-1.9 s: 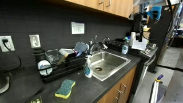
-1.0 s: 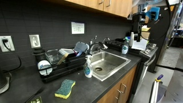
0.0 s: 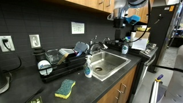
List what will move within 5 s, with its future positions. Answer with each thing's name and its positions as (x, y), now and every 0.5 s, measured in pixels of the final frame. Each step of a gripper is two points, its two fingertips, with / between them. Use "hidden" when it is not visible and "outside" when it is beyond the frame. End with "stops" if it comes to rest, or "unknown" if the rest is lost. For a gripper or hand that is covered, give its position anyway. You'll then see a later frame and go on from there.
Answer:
black robot gripper: (117, 44)/(117, 42) (109, 52)/(109, 48) (101, 56)/(100, 52) (90, 60)/(90, 55) (83, 65)/(84, 59) (81, 70)/(81, 64) (80, 73)/(79, 66) (80, 73)/(79, 66) (80, 74)/(79, 67) (79, 79)/(77, 72) (77, 86)/(74, 77)

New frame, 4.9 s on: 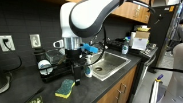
black robot gripper: (77, 85)/(74, 77) (77, 87)/(73, 77) (78, 86)/(73, 78) (77, 86)/(72, 78) (72, 87)/(68, 79) (69, 89)/(65, 80) (67, 91)/(64, 82) (68, 92)/(64, 83) (68, 92)/(64, 84) (68, 93)/(65, 85) (68, 91)/(65, 85)

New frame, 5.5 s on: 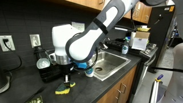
green and yellow sponge: (65, 88) (65, 88) (65, 88) (63, 89) (59, 88) (57, 87) (60, 85) (66, 81) (75, 78) (86, 76) (98, 73)
black robot gripper: (67, 88)/(66, 86) (67, 88)/(66, 86) (66, 88)/(65, 86) (65, 89)/(63, 87) (61, 87)/(59, 85) (59, 86)/(58, 84) (62, 85)/(60, 82) (68, 81)/(66, 79) (78, 78)/(76, 76) (89, 75)/(87, 74) (101, 73)/(98, 71)

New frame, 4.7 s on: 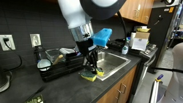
green and yellow sponge: (92, 74) (103, 71) (111, 68) (117, 66) (120, 62) (121, 59) (121, 56) (119, 54) (116, 54) (114, 56) (110, 57)
black robot gripper: (95, 74)/(93, 72) (106, 71)/(103, 70) (113, 69)/(111, 67) (119, 66)/(116, 65) (122, 63)/(119, 61) (123, 59)/(121, 57) (122, 56)/(120, 54) (120, 55)/(118, 53) (117, 55)/(115, 53) (114, 56)/(113, 55) (111, 57)/(109, 56)

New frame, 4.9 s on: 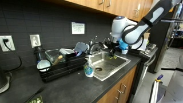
green and yellow sponge: (111, 56) (106, 60) (101, 65) (97, 68) (94, 70) (94, 71) (96, 71) (99, 72) (102, 73) stops
black robot gripper: (112, 57)/(110, 55) (107, 61)/(105, 59) (102, 65)/(100, 63) (98, 68)/(96, 67) (95, 70)/(93, 69) (95, 71)/(93, 69) (96, 72)/(95, 70) (99, 73)/(97, 71) (103, 73)/(101, 72) stops

